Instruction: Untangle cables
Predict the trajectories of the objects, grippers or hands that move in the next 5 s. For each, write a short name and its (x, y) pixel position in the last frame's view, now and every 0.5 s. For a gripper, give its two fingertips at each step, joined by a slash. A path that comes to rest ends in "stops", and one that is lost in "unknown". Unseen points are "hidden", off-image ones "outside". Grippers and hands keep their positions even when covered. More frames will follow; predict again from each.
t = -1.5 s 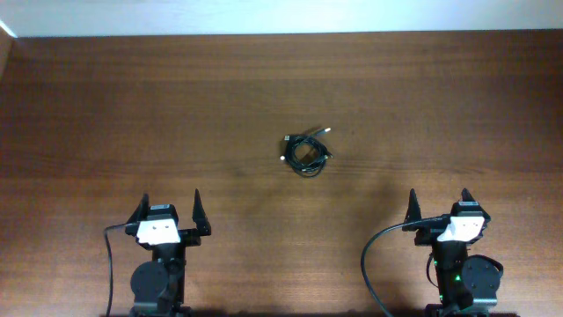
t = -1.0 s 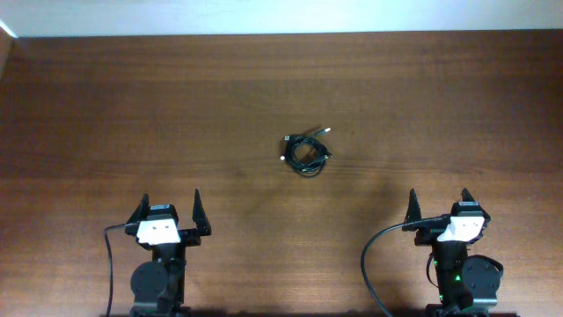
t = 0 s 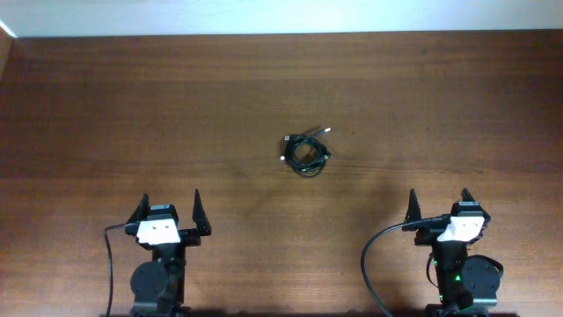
robot's left gripper: (146, 196)/(193, 190) (146, 196)/(193, 190) (152, 178)/(203, 183) (141, 153)/(202, 170) (218, 132)/(255, 144) (239, 112)/(282, 115) (257, 148)/(295, 147) (264, 153)/(301, 148) (276, 155)/(297, 150) (281, 153)/(298, 150) (286, 155)/(294, 154)
robot's right gripper: (414, 190)/(462, 190) (414, 190)/(462, 190) (414, 190)/(462, 191) (414, 190)/(462, 191) (415, 190)/(463, 191) (415, 190)/(463, 191) (415, 190)/(463, 191) (376, 218)/(409, 185) (429, 221)/(485, 208) (401, 220)/(438, 217) (395, 198)/(427, 217)

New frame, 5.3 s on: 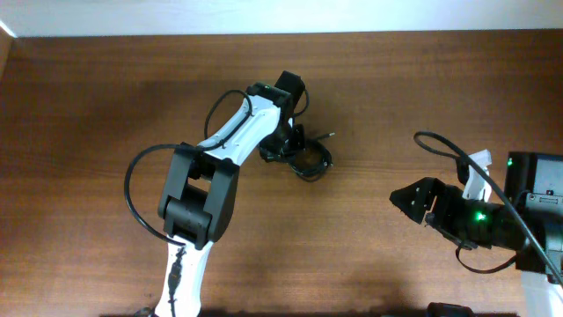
tangled black cables: (310, 157) (327, 155) (335, 160) (337, 166) (336, 168) (332, 166) (329, 164) (327, 164) (325, 164) stops
robot's left gripper: (290, 160)/(290, 160) (308, 147)/(308, 147) (319, 153)/(319, 153) (326, 155)/(326, 155) (302, 151)/(302, 151) (300, 145)/(300, 145) (315, 149)/(315, 149) (328, 156)/(328, 156) (311, 155)/(311, 155) (318, 149)/(318, 149) (315, 148)/(315, 148)
robot's right gripper: (393, 196)/(425, 216) (395, 181)/(428, 201) (364, 160)/(393, 180) (354, 174)/(369, 182) (366, 180)/(366, 180) (352, 172)/(371, 180) (340, 167)/(360, 176) (349, 176)/(350, 177) (346, 176)/(349, 178) (337, 172)/(372, 189) (336, 175)/(370, 192)

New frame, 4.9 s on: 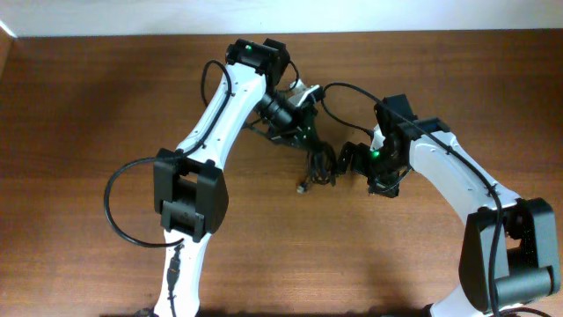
tangled black cables: (320, 164) (329, 155) (342, 150) (316, 154) (277, 158) (296, 153) (329, 145) (343, 148) (321, 149) (282, 149) (307, 159)
robot's left gripper: (321, 149)/(321, 149) (311, 144)/(311, 144) (334, 134)/(334, 134) (337, 132)/(337, 132) (254, 143)/(254, 143) (317, 140)/(317, 140) (329, 121)/(329, 121) (329, 120)/(329, 120) (305, 123)/(305, 123) (232, 125)/(232, 125) (315, 133)/(315, 133)
robot's right gripper: (336, 173)/(370, 190) (342, 156)/(378, 173) (345, 147)/(381, 163) (354, 157)/(394, 172) (380, 148)/(422, 168) (373, 150)/(414, 168) (363, 145)/(402, 164) (361, 149)/(403, 164) (383, 159)/(428, 175) (390, 159)/(435, 176) (348, 146)/(387, 160)

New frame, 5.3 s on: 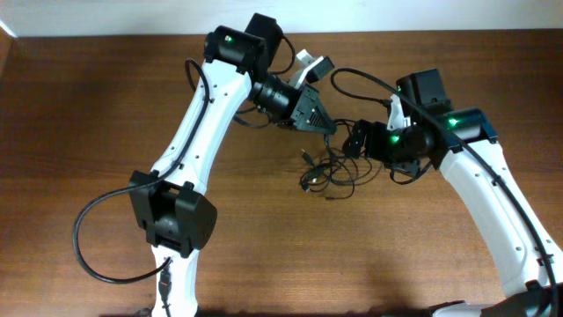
tangled black cables: (334, 166) (312, 167) (290, 169) (285, 169) (283, 169) (280, 168) (276, 167) (274, 167) (274, 168) (279, 162) (291, 148)
robot's left gripper: (334, 129)/(334, 129) (325, 140)/(325, 140) (261, 134)/(261, 134) (261, 128)/(261, 128) (241, 123)/(283, 137) (242, 124)/(284, 138) (261, 133)/(305, 143) (255, 127)/(298, 127) (271, 147)/(295, 151) (284, 147)/(284, 147) (302, 91)/(302, 91)
robot's right gripper: (345, 148)/(384, 161) (369, 159)/(412, 178) (387, 156)/(429, 178) (393, 155)/(437, 175) (393, 152)/(437, 172) (384, 149)/(427, 168) (355, 149)/(396, 160) (356, 151)/(398, 162) (356, 151)/(398, 162) (356, 151)/(398, 162) (345, 144)/(385, 156)

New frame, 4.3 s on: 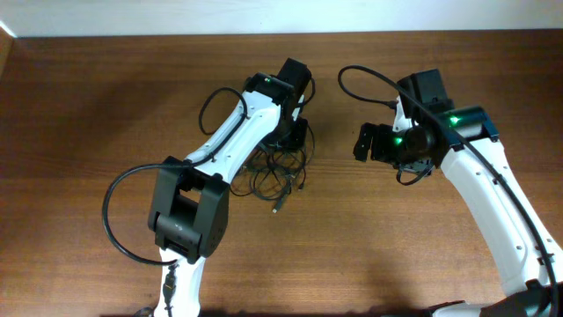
tangled black cables: (274, 168) (286, 154) (299, 139) (311, 131) (321, 145) (330, 157) (338, 159) (345, 160) (347, 160) (344, 162) (341, 164)
robot's left gripper: (280, 145)/(291, 147) (295, 115)/(295, 115) (313, 90)/(313, 90) (353, 91)/(353, 91) (322, 75)/(322, 75) (292, 78)/(292, 78) (314, 72)/(314, 72) (301, 71)/(301, 71) (215, 37)/(215, 37) (182, 39)/(182, 39) (272, 64)/(272, 64)
robot's right gripper: (356, 151)/(398, 162) (356, 151)/(398, 162) (328, 137)/(361, 148) (330, 136)/(365, 147) (360, 141)/(400, 159) (348, 134)/(386, 151) (347, 134)/(382, 149) (383, 155)/(383, 155) (402, 158)/(404, 159) (369, 142)/(403, 159) (323, 138)/(347, 142)

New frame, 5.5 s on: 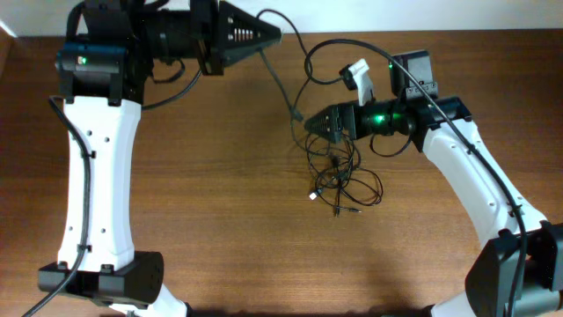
robot's left gripper: (277, 33)/(277, 33) outside outside outside (274, 16)/(274, 16) (277, 3)/(277, 3) (209, 63)/(232, 58) (191, 90)/(235, 81) (214, 94)/(258, 92) (215, 94)/(259, 92) (223, 103)/(264, 101)
robot's right gripper: (307, 124)/(329, 118) (302, 97)/(323, 93) (306, 101)/(319, 100) (304, 94)/(304, 94) (371, 26)/(371, 26) (399, 32)/(399, 32) (390, 16)/(390, 16) (343, 24)/(343, 24) (348, 38)/(348, 38) (372, 28)/(372, 28) outside

